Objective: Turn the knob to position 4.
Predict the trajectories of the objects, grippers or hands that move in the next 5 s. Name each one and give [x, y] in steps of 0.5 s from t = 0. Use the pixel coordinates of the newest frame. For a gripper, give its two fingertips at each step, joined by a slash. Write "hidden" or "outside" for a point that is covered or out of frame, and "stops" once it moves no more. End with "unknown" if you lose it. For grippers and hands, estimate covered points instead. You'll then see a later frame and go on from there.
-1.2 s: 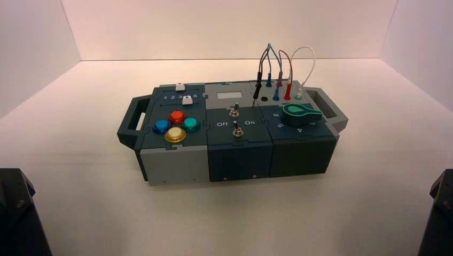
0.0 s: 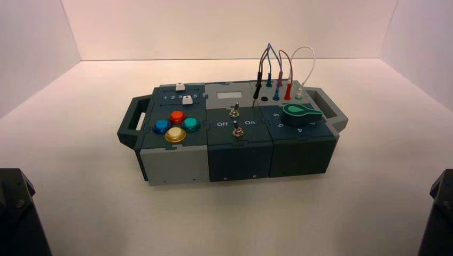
robot's left gripper: outside [128, 7]/[129, 7] [166, 57]/[167, 57] [180, 71]/[180, 71] stops
robot's right gripper: outside [353, 27]/[353, 27] [345, 73]/[345, 73] [327, 99]/[327, 99] [323, 108]/[324, 108] [317, 110]/[318, 110] [315, 114]/[315, 114] [317, 116]/[318, 116] [313, 120]/[313, 120] [315, 127]/[315, 127] [314, 128]/[314, 128]

